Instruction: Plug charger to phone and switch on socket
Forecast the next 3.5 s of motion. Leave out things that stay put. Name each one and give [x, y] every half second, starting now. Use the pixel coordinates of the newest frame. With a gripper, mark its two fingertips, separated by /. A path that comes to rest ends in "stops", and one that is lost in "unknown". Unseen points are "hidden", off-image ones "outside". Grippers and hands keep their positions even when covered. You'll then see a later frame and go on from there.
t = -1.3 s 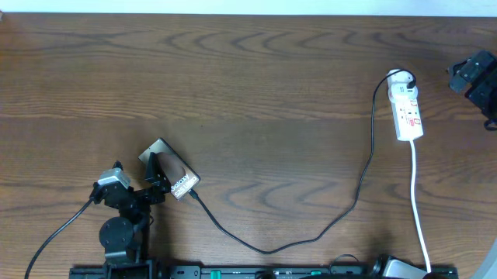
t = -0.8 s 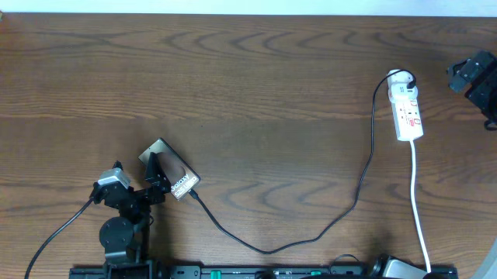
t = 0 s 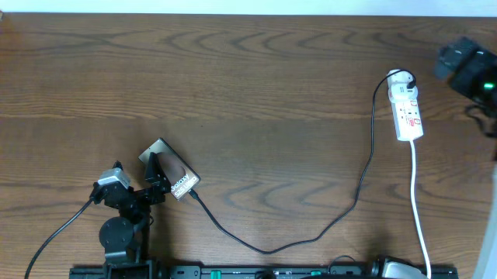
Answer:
robot's right gripper: [442, 49]/[486, 73] [383, 104]/[422, 113] [378, 150]/[415, 162] [389, 153]/[430, 167] stops

